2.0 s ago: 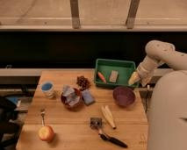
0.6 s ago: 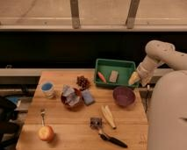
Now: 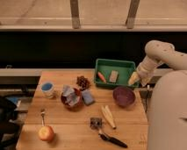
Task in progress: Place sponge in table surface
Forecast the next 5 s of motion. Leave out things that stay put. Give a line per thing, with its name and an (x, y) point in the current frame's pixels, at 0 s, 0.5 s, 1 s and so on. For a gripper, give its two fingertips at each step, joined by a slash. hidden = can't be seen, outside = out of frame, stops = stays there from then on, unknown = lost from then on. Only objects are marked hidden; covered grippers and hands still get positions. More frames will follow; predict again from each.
robot's right gripper: (131, 84)/(145, 85) (119, 84)/(132, 82) (101, 85)/(112, 80) (96, 86)/(107, 80) (88, 92)/(98, 85) (82, 96)/(92, 89) (89, 100)/(99, 93) (89, 100)/(99, 93) (88, 104)/(98, 98) (85, 104)/(95, 97) (87, 103)/(97, 96)

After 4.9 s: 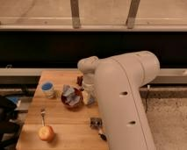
blue sponge: (88, 97) (88, 97) (88, 98) (88, 97) (89, 97) (91, 92) (95, 83) (93, 88) (89, 95) (89, 97) (89, 100)
robot's right gripper: (86, 103)/(96, 96) (87, 103)/(97, 95) (84, 101)/(94, 94) (85, 103)/(95, 96) (88, 101)/(92, 99) (94, 95)/(95, 95) (98, 87)/(99, 86) (96, 91)/(97, 91) (92, 98)/(95, 96) (87, 105)/(97, 98) (86, 105)/(98, 98)

